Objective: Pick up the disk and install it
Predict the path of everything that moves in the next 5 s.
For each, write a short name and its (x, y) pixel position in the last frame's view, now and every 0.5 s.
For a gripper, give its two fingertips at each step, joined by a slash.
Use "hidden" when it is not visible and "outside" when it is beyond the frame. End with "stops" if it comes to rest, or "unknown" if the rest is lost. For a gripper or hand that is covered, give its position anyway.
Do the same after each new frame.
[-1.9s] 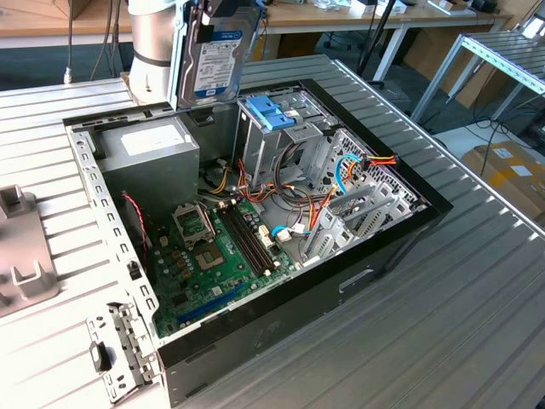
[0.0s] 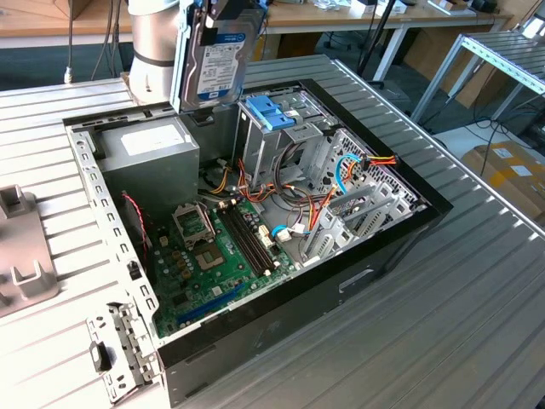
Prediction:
hard disk in blue caddy: (217, 56) (218, 57) (218, 57) (219, 57) (220, 58) (221, 59) (221, 60) (221, 60) (223, 62) (225, 64) (229, 67)
gripper: (196, 32)/(207, 45) (196, 32)/(208, 45) (197, 33)/(208, 46) (197, 33)/(209, 46) (198, 34)/(210, 47) (199, 35)/(210, 48) (199, 35)/(211, 49) (200, 36)/(212, 49) (201, 37)/(213, 50) (204, 39)/(216, 52) (208, 43)/(220, 57)

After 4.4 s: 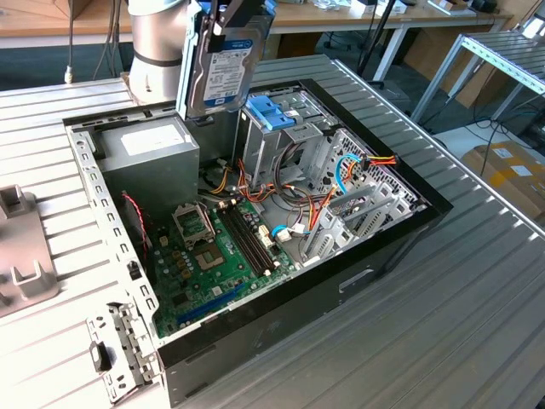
hard disk in blue caddy: (225, 63) (228, 66) (231, 69) (233, 71) (235, 74) (237, 76) (239, 79) (240, 80) (241, 82) (242, 83) (245, 86)
gripper: (203, 38)/(215, 52) (207, 43)/(219, 56) (210, 46)/(222, 60) (212, 48)/(224, 62) (214, 50)/(226, 64) (216, 52)/(228, 66) (217, 54)/(230, 68) (218, 55)/(231, 70) (220, 57)/(233, 71) (221, 58)/(234, 73) (225, 62)/(238, 77)

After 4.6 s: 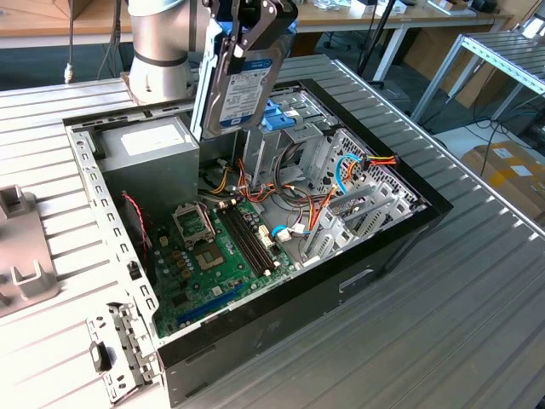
hard disk in blue caddy: (243, 84) (245, 86) (247, 89) (249, 91) (251, 93) (253, 96) (255, 98) (257, 100) (258, 102) stops
gripper: (222, 59)/(235, 73) (225, 62)/(238, 77) (227, 65)/(240, 79) (229, 67)/(242, 82) (231, 69)/(245, 85) (233, 72)/(247, 87) (234, 73)/(248, 89) (236, 75)/(250, 91) (238, 77)/(252, 93) stops

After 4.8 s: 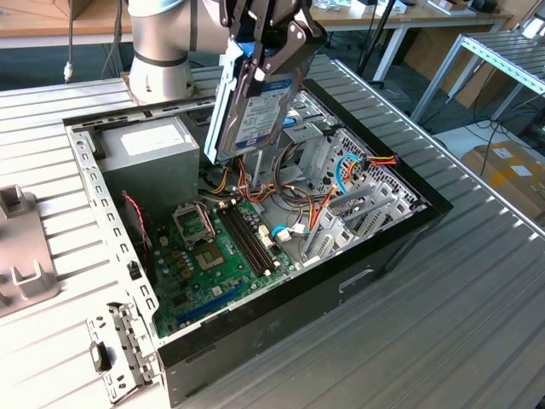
hard disk in blue caddy: (260, 105) (262, 107) (263, 109) (265, 111) (267, 113) (267, 114) (267, 114) (268, 115) stops
gripper: (240, 80)/(254, 95) (241, 81)/(255, 97) (243, 83)/(257, 99) (245, 86)/(260, 102) (247, 88)/(262, 104) (248, 89)/(262, 105) stops

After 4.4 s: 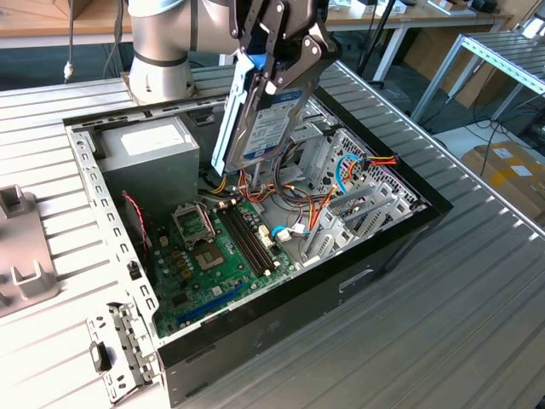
hard disk in blue caddy: (269, 117) (270, 118) (271, 119) (272, 120) (273, 121) (274, 122) (274, 123) (276, 124) (277, 127) stops
gripper: (250, 91)/(264, 108) (250, 92)/(265, 109) (251, 93)/(266, 110) (252, 94)/(267, 111) (253, 95)/(268, 112) (254, 97)/(269, 114) (255, 98)/(270, 115) (256, 100)/(272, 117) (258, 101)/(273, 118) stops

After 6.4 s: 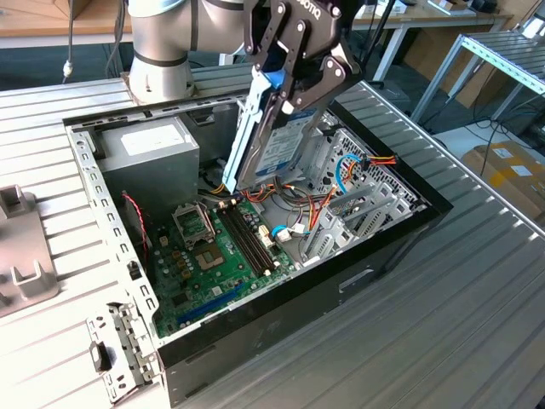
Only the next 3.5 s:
hard disk in blue caddy: (283, 134) (285, 137) (288, 141) (292, 145) (294, 148) (297, 151) (299, 154) (302, 157)
gripper: (264, 108)/(280, 126) (266, 111)/(282, 129) (269, 114)/(285, 133) (274, 120)/(291, 139) (278, 124)/(294, 143) (281, 128)/(297, 147) (283, 130)/(300, 149) (284, 132)/(301, 151)

